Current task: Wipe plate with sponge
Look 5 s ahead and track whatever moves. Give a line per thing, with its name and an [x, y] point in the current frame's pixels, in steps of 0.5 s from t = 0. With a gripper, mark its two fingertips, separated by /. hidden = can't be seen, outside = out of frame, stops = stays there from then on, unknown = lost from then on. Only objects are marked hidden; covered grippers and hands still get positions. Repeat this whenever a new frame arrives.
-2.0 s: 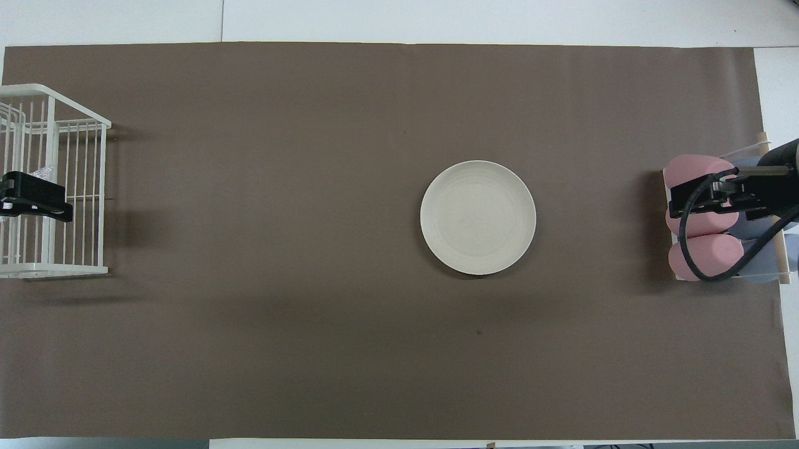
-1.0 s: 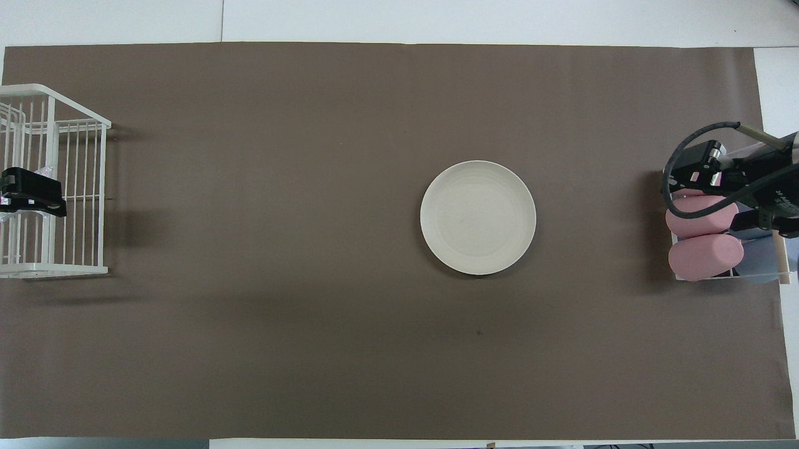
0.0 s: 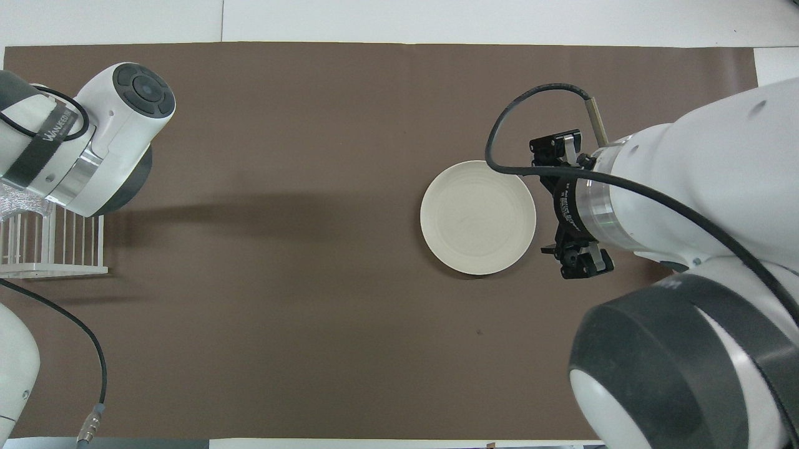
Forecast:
silver mesh sponge: [25, 193] [25, 193] [25, 194] [41, 201] [101, 214] [162, 229] [257, 269] [326, 319] [330, 338] [330, 343] [330, 348]
robot's left gripper: [79, 177]/[13, 161] [66, 176]/[12, 164] [41, 173]/[38, 173] [41, 171]/[37, 171] [100, 182]/[97, 183] [153, 188]/[151, 191] [240, 234]/[241, 236] [306, 288]/[307, 288] [313, 305]/[313, 305] [315, 311]/[315, 311] [316, 315]/[317, 315]
robot's right gripper: [548, 244]/[530, 175] [519, 260]/[506, 190] [509, 271]/[499, 201] [512, 280]/[502, 210] [510, 283]/[499, 214] [490, 306]/[471, 238] [438, 324]/[425, 252] [391, 352]/[381, 278] [378, 387]/[366, 315] [363, 383]/[352, 312] [354, 380]/[348, 314]

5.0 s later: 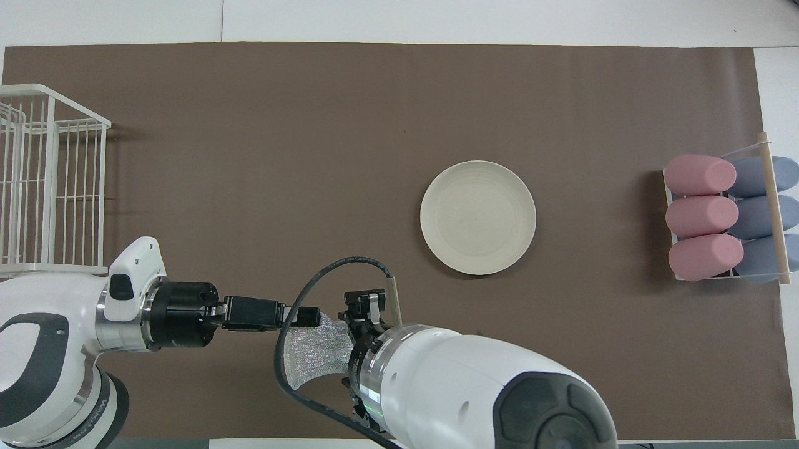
silver mesh sponge: [330, 348] [325, 353] [323, 356] [389, 313] [426, 258] [447, 240] [463, 236] [489, 224] [447, 233] [479, 218] [472, 219]
robot's left gripper: [316, 315]/[317, 315] [318, 320]/[319, 320] [317, 320]/[319, 322] [301, 316]/[311, 323] [303, 321]/[307, 329] [281, 346]/[274, 345] [257, 355]/[235, 346] [224, 340]/[190, 331] [195, 312]/[151, 310] [184, 288]/[139, 298] [184, 287]/[139, 299]
robot's right gripper: [352, 379]/[347, 317] [341, 354]/[341, 345] [342, 355]/[341, 348] [401, 313]/[399, 307] [445, 248]/[444, 244] [463, 238]/[461, 234] [492, 223]/[490, 219] [497, 218]/[495, 214] [456, 231]/[454, 227] [497, 211]/[495, 207] [489, 214]/[487, 211]

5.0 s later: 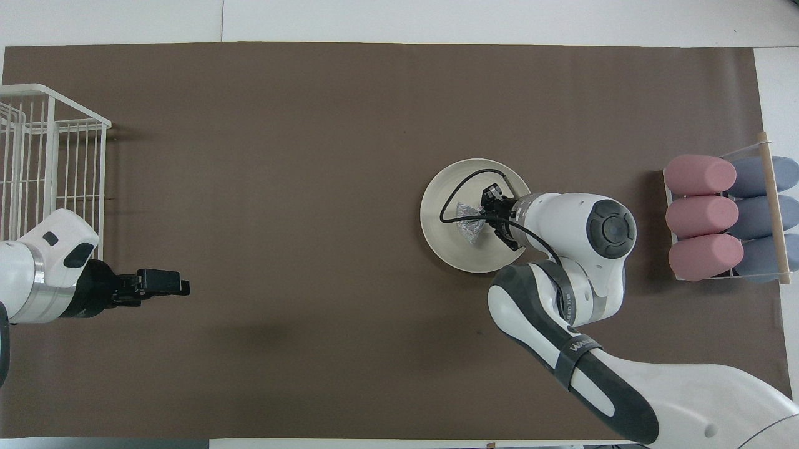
silver mesh sponge: [472, 220] [442, 236] [435, 261] [426, 299] [397, 327] [397, 325] [397, 324] [399, 324] [401, 319] [395, 312] [319, 303]
robot's left gripper: [184, 287]/[139, 299] [185, 287]/[139, 299] [196, 282]/[155, 297] [242, 260]/[225, 286] [288, 268]/[282, 296] [377, 294]/[360, 316] [392, 304]/[373, 328] [397, 318]/[393, 323] [396, 319]/[394, 322] [376, 315]/[374, 318] [305, 304]/[302, 306]
robot's right gripper: [483, 217]/[481, 213] [454, 232]/[452, 228] [450, 254]/[447, 250] [456, 295]/[453, 289] [420, 327]/[417, 321] [423, 322]/[420, 315] [422, 321]/[420, 315] [424, 319]/[421, 313] [440, 320]/[428, 292] [536, 273]/[481, 231] [621, 222]/[555, 208]

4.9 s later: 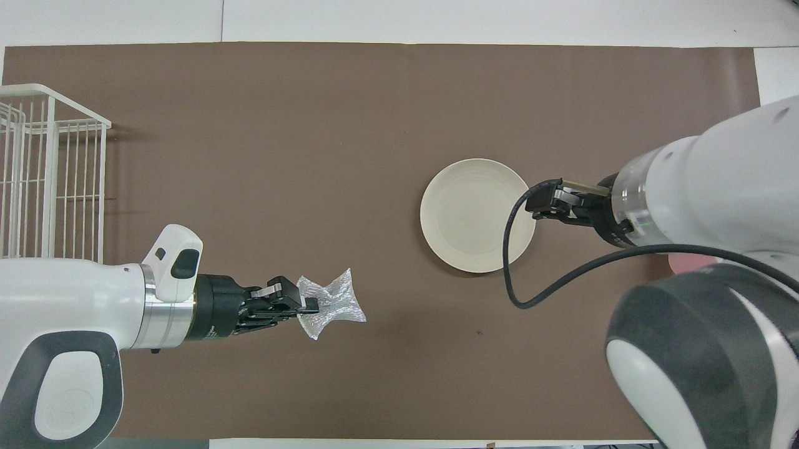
silver mesh sponge: [331, 303] [262, 302] [194, 300] hidden hidden hidden hidden hidden hidden [30, 200] [28, 199]
robot's left gripper: [314, 304]/[311, 306] [254, 302]/[249, 303] [190, 292]/[184, 293] [137, 276]/[131, 276] [62, 242]/[55, 241] [18, 191]/[12, 190] [32, 190]/[27, 189] [39, 190]/[34, 189] [58, 192]/[15, 184] [71, 191]/[10, 180] [74, 176]/outside
robot's right gripper: [605, 229]/[540, 211] [701, 203]/[633, 202] [742, 195]/[671, 202] [758, 198]/[687, 203] [768, 199]/[697, 202] [798, 203]/[727, 201] outside/[730, 195] stops

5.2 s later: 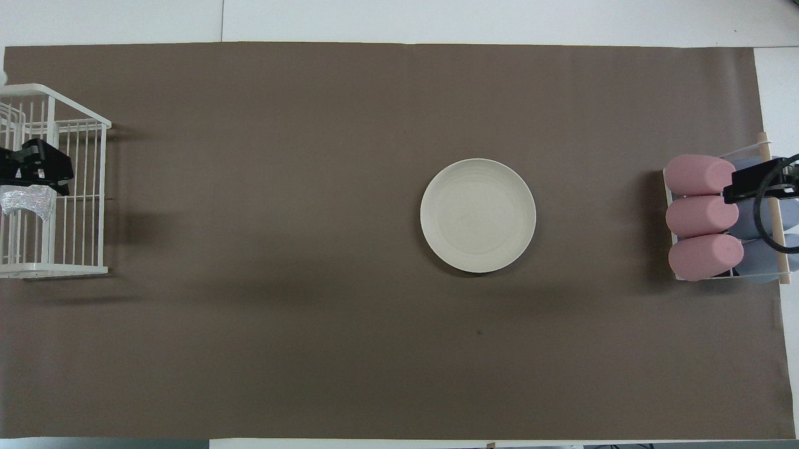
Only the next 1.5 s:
robot's left gripper: [58, 189]/outside [60, 234]/outside stops

